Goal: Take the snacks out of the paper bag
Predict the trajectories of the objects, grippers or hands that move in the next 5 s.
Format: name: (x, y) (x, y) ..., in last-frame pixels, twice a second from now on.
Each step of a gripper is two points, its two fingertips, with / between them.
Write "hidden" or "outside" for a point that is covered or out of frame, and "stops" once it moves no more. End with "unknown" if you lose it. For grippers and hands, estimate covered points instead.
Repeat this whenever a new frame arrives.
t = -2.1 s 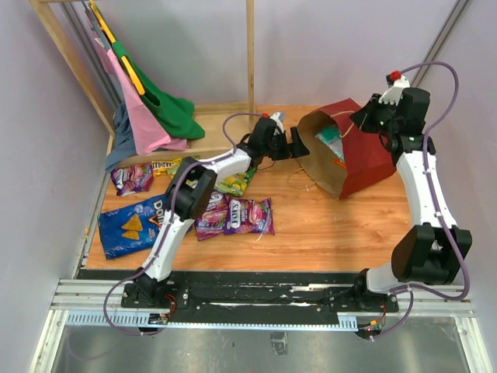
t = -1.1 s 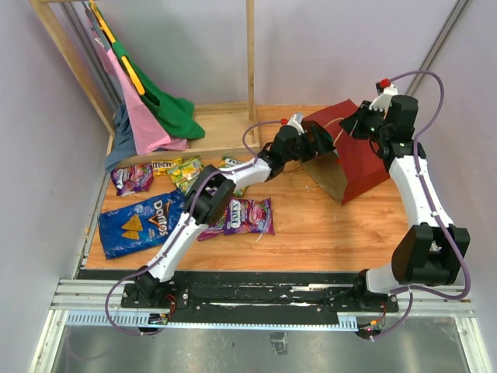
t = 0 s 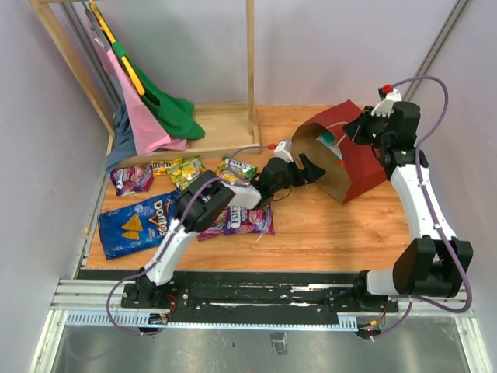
red paper bag: (341, 151) (344, 154) (343, 155) (343, 155) (343, 155) (343, 155) (342, 155) (341, 156) (337, 161) (335, 165) (336, 166)
teal candy packet: (332, 143) (336, 150) (336, 151) (336, 151) (336, 151) (336, 151) (336, 151) (334, 152) (330, 157) (328, 160) (329, 161)
orange candy packet: (345, 159) (351, 163) (351, 164) (351, 164) (351, 164) (351, 164) (350, 164) (348, 166) (344, 170) stops
robot's left gripper: (309, 173)/(325, 170) (305, 137)/(324, 153) (325, 140)/(334, 163) (327, 145)/(333, 168) (321, 133)/(326, 158) (309, 141)/(308, 167) (310, 127)/(316, 153) (321, 127)/(322, 153) (325, 133)/(326, 159) (329, 145)/(329, 151) (330, 149)/(330, 149)
robot's right gripper: (344, 127)/(344, 127) (354, 135)/(354, 135) (352, 135)/(352, 135) (350, 135)/(350, 135) (350, 136)/(350, 136) (350, 136)/(350, 136) (343, 139)/(343, 139) (330, 143)/(330, 143) (325, 144)/(325, 144) (325, 144)/(326, 144) (334, 142)/(335, 142)

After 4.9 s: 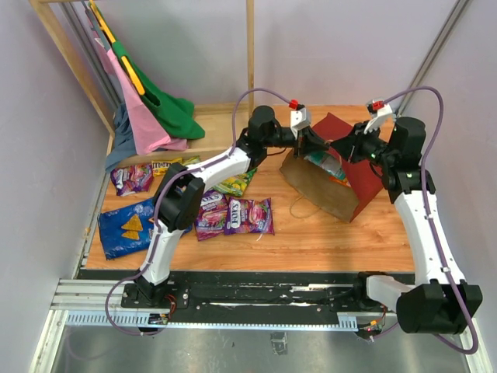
red paper bag: (334, 166) (350, 166) (353, 162) (357, 157) (360, 155) (360, 155) (359, 153) (356, 151) (331, 142) (318, 141) (317, 142)
teal candy packet: (327, 162) (339, 160) (341, 157) (345, 156) (347, 156) (347, 156) (347, 156) hidden hidden hidden hidden
orange candy packet: (341, 174) (361, 173) (363, 170) (365, 166) (364, 164) (364, 164) (364, 164) hidden hidden hidden hidden
robot's left gripper: (329, 149)/(329, 149) (351, 149)/(351, 149) (358, 137)/(358, 137) (353, 150)/(353, 150) (350, 156)/(350, 156) (350, 157)/(350, 157) (349, 156)/(349, 156) (344, 158)/(344, 158) (328, 157)/(328, 157) (332, 145)/(332, 145) (333, 150)/(333, 150)
robot's right gripper: (331, 143)/(332, 143) (350, 129)/(351, 129) (346, 124)/(367, 124) (369, 158)/(389, 170) (371, 178)/(368, 200) (379, 177)/(369, 196) (380, 165)/(375, 176) (377, 166)/(377, 166) (360, 147)/(360, 147) (352, 126)/(352, 128) (344, 146)/(351, 162)

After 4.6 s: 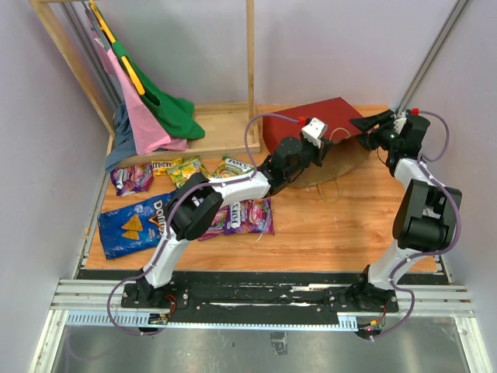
robot's left gripper: (334, 143)/(334, 143) (334, 149)/(334, 149) (338, 139)/(348, 152) (327, 157)/(331, 182) (333, 151)/(334, 179) (343, 156)/(344, 175) (344, 169)/(344, 169) (344, 150)/(344, 150) (342, 143)/(342, 143) (340, 141)/(340, 141) (337, 137)/(337, 137)
robot's right gripper: (350, 121)/(352, 132) (347, 157)/(355, 173) (354, 173)/(361, 190) (359, 171)/(365, 188) (358, 172)/(364, 190) (361, 172)/(366, 189) (361, 174)/(365, 190) (338, 178)/(343, 192) (316, 166)/(319, 177) (302, 151)/(304, 160) (297, 154)/(299, 164)

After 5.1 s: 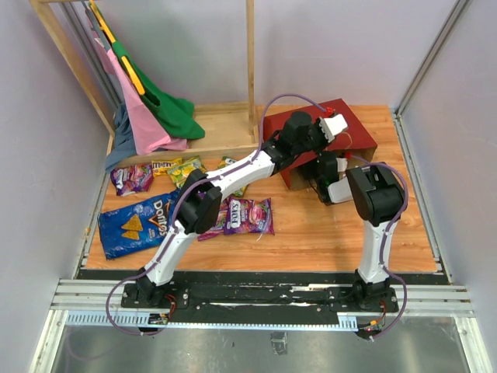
red paper bag: (319, 143) (318, 141) (317, 141) (315, 140) (314, 140) (314, 140) (314, 140) (313, 140) (312, 139) (310, 138) (308, 137)
teal candy packet: hidden hidden (306, 165) (344, 178) (378, 214) (381, 224) (381, 220) stops
robot's left gripper: (336, 137)/(336, 137) (335, 136)/(335, 136) (331, 133)/(331, 133) (323, 126)/(323, 126) (321, 124)/(321, 124) (321, 125)/(321, 125) (320, 126)/(320, 126) (319, 124)/(319, 124) (318, 124)/(318, 124) (313, 127)/(313, 127) (307, 127)/(307, 127)
robot's right gripper: (297, 152)/(299, 161) (298, 152)/(298, 153) (301, 163)/(301, 163) (324, 183)/(324, 183) (386, 208)/(386, 208) (390, 219)/(390, 219) (394, 209)/(394, 209) (392, 177)/(399, 199) (357, 205)/(360, 211) (358, 205)/(360, 210) (364, 214)/(364, 214)

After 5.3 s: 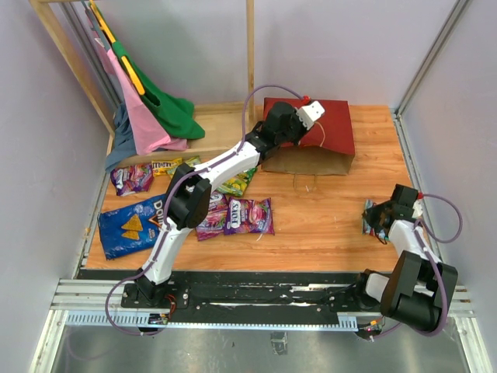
teal candy packet: (385, 219) (387, 222) (387, 222) (387, 222) (390, 222) (395, 220) (403, 219) stops
robot's right gripper: (365, 215)/(365, 215) (379, 209)/(379, 209) (391, 196)/(391, 206) (379, 209)/(382, 235) (380, 204)/(380, 228) (366, 179)/(370, 204) (313, 183)/(321, 195) (298, 157)/(303, 169) (297, 145)/(299, 158) (296, 141)/(298, 155) (285, 141)/(288, 154)

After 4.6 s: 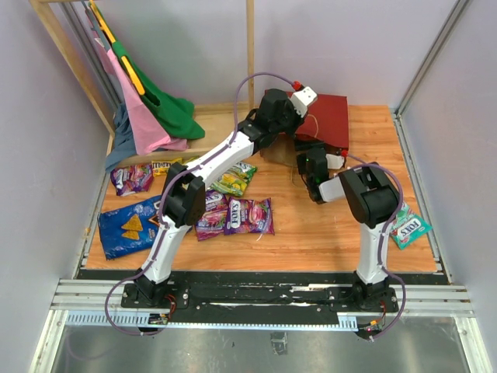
orange candy packet: hidden hidden hidden hidden hidden hidden (290, 175) (314, 184) (346, 192) (367, 189) (380, 180)
robot's right gripper: (295, 141)/(298, 155) (284, 142)/(287, 155) (291, 144)/(293, 155) (305, 132)/(305, 146) (306, 134)/(306, 137) (301, 145)/(301, 146) (288, 170)/(288, 170) (318, 174)/(318, 174) (344, 178)/(344, 178) (370, 172)/(370, 172) (375, 166)/(375, 166)

